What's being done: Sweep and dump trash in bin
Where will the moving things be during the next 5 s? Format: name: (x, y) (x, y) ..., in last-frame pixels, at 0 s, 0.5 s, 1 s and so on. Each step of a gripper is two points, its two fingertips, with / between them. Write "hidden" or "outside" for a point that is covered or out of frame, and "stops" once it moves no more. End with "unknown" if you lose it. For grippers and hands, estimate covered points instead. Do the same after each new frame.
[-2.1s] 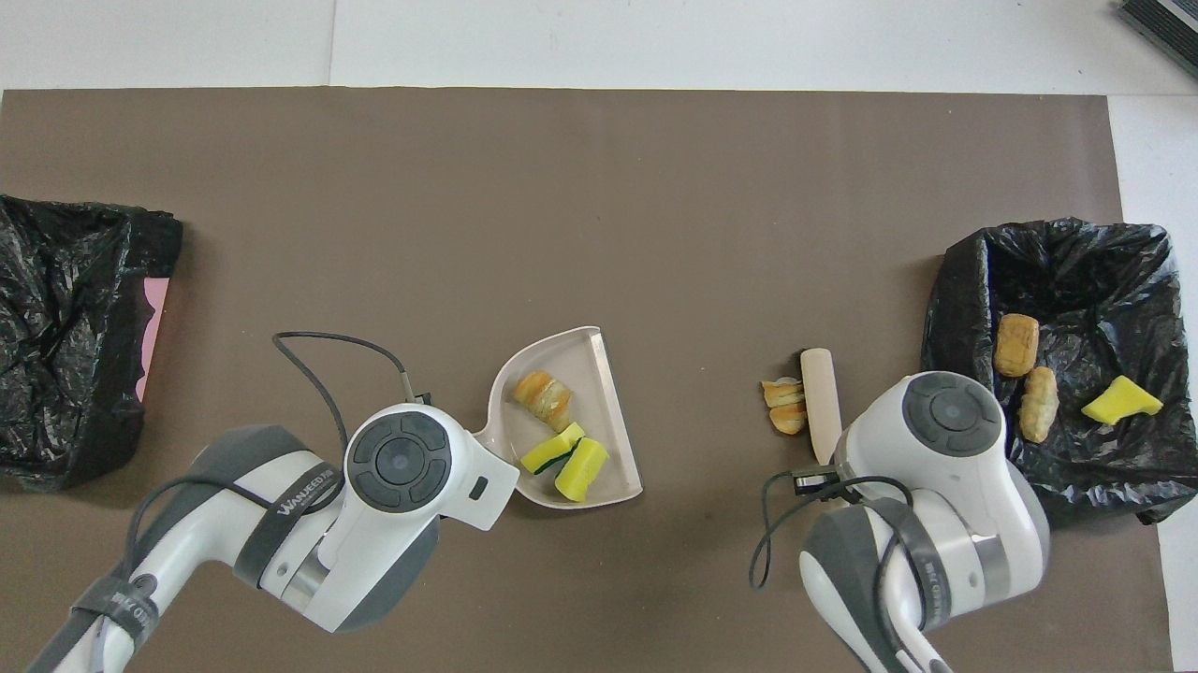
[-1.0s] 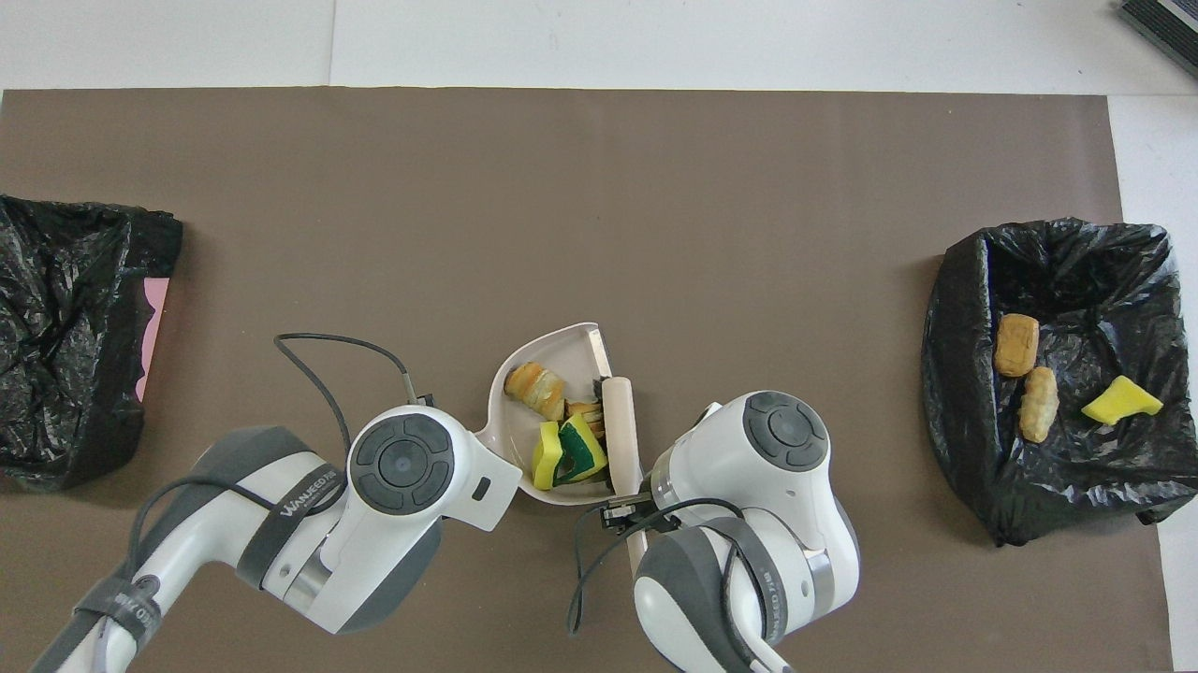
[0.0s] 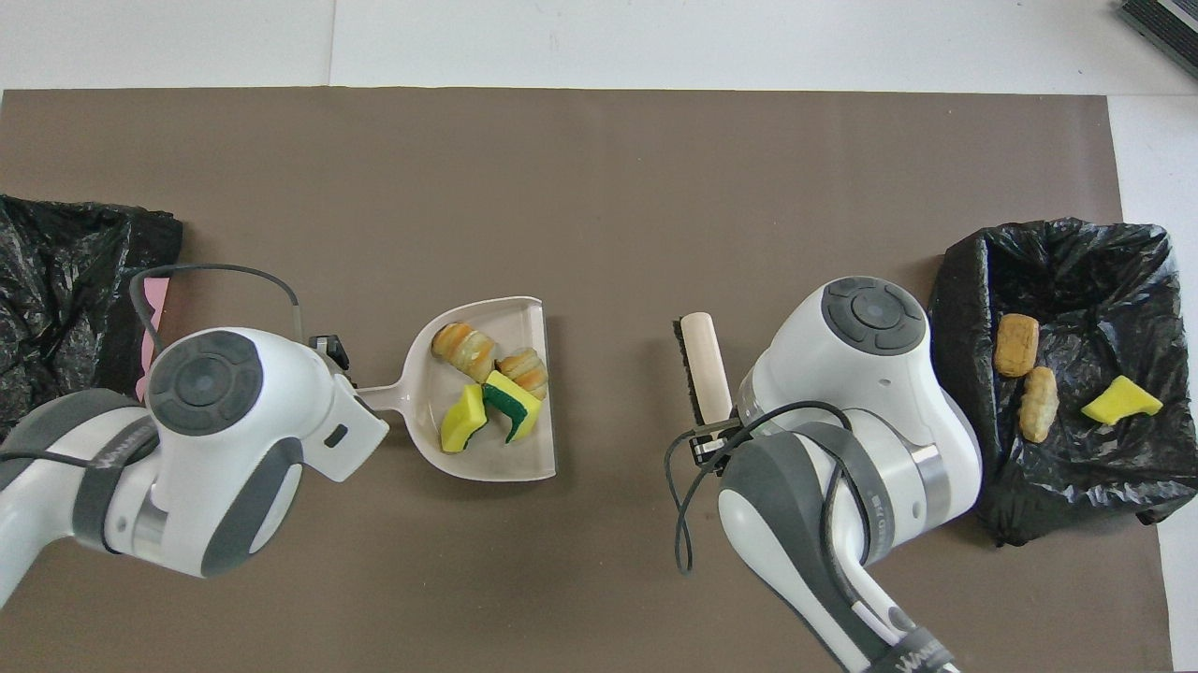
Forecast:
beige dustpan: (464, 391) (290, 357) (112, 329) (0, 314) hidden hidden hidden hidden (94, 292) (264, 255) (412, 241)
beige hand brush: (721, 434) (659, 472) (586, 514) (539, 540) stops
striped bread roll: (464, 348) (296, 313) (118, 296) (4, 295) hidden (19, 310) (19, 310) (19, 310) hidden hidden hidden
small croissant: (524, 370) (361, 338) (156, 322) (9, 320) hidden (22, 335) (22, 335) (22, 335) hidden hidden hidden
yellow-green sponge piece: (462, 419) (292, 390) hidden hidden hidden hidden hidden hidden hidden hidden hidden
yellow-green sponge piece: (511, 406) (342, 375) (141, 358) (2, 355) hidden (5, 384) (4, 387) (6, 387) hidden hidden hidden
robot's left gripper: (353, 414)/(352, 389) (162, 386)/(160, 359) outside outside outside outside outside outside outside (190, 354)/(166, 336) (396, 343)/(371, 337)
robot's right gripper: (739, 463)/(720, 467) (669, 505)/(649, 507) (593, 554)/(573, 555) (562, 565)/(527, 567) (605, 513)/(530, 516) (717, 423)/(636, 424) (870, 351)/(788, 364) (1002, 307)/(917, 321) (1071, 312)/(979, 320) (1138, 318)/(1038, 325) (1175, 334)/(1069, 342)

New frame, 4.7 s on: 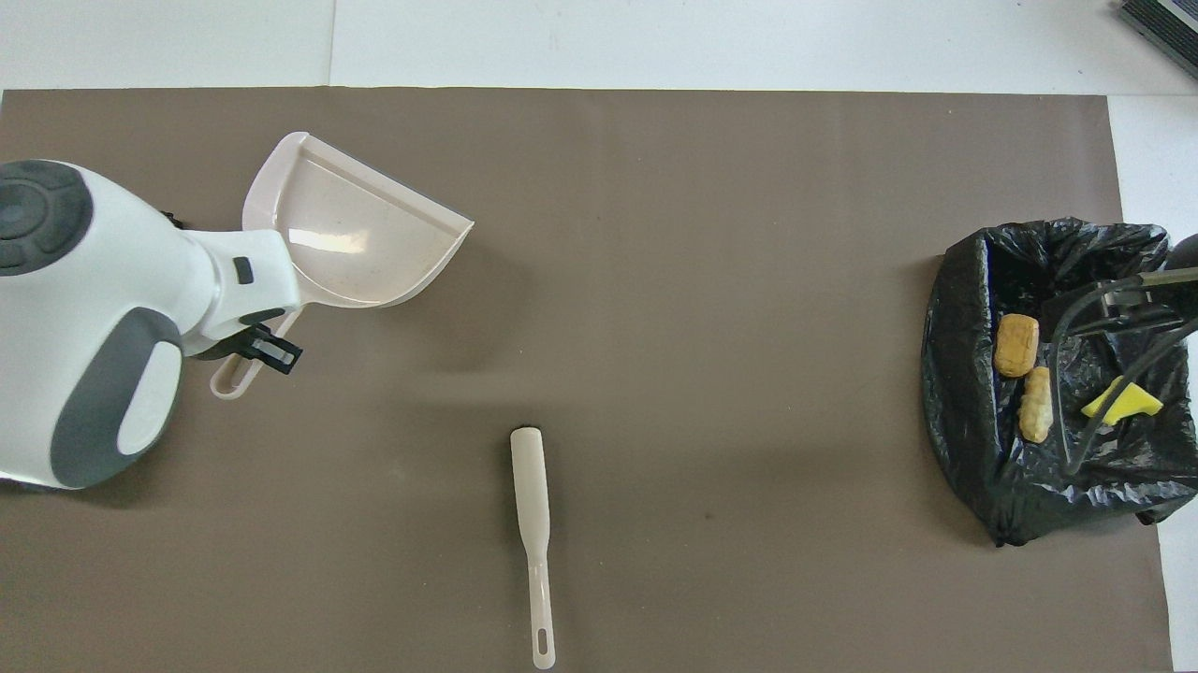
beige dustpan: (339, 243) (468, 240) (504, 210) (523, 215) (530, 223) stops
robot's left gripper: (284, 351)/(258, 338) (464, 338)/(439, 335) (510, 298)/(486, 299) (535, 296)/(512, 297) (543, 308)/(519, 308) (548, 297)/(481, 294) (383, 296)/(297, 275) (154, 326)/(46, 307) (38, 345)/outside (65, 332)/outside (60, 348)/outside
robot's right gripper: (1152, 321)/(1049, 330) (1159, 338)/(1057, 344) (1161, 346)/(1059, 352) (1160, 346)/(1058, 352) (1195, 342)/(1091, 342) (1185, 341)/(1082, 342) stops

